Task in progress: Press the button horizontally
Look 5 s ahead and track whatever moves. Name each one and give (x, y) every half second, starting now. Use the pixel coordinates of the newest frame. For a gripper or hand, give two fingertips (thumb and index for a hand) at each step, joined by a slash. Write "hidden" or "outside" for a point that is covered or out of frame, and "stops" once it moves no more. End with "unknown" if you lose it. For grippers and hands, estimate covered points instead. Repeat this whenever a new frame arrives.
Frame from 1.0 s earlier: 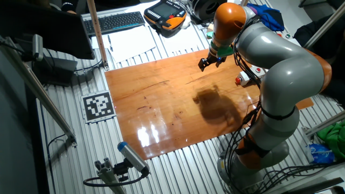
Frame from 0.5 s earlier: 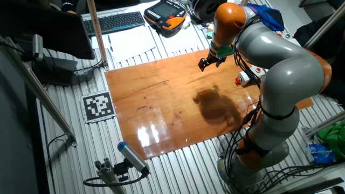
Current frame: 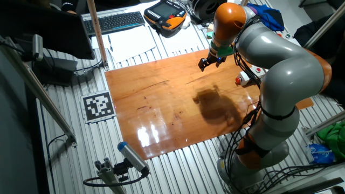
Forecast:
upper right human hand: outside outside outside outside outside outside outside outside outside (299, 36)/(295, 33) (299, 46)/(292, 45)
gripper: (202, 70)/(216, 66) (204, 70)/(214, 67) (206, 70)/(212, 68) (209, 69)/(209, 69) (209, 69)/(209, 69) (209, 69)/(209, 69) (209, 69)/(209, 69) (209, 69)/(209, 69) (213, 72)/(213, 72) (219, 76)/(219, 76) (224, 75)/(224, 75)

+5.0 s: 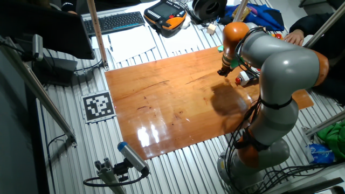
human hand on the left: (76, 14)/(73, 16) (76, 14)/(73, 16) (76, 14)/(73, 16) (76, 14)/(73, 16) (76, 14)/(73, 16) (76, 14)/(73, 16) (76, 14)/(73, 16) (76, 14)/(73, 16) (76, 14)/(73, 16) (76, 14)/(73, 16) (83, 14)/(82, 15)
gripper: (224, 75)/(224, 75) (225, 75)/(225, 75) (226, 75)/(226, 75) (230, 76)/(230, 76) (232, 79)/(232, 79) (233, 80)/(233, 80) (234, 80)/(234, 80) (235, 80)/(235, 80) (232, 79)/(232, 79) (226, 77)/(226, 77) (222, 74)/(222, 74)

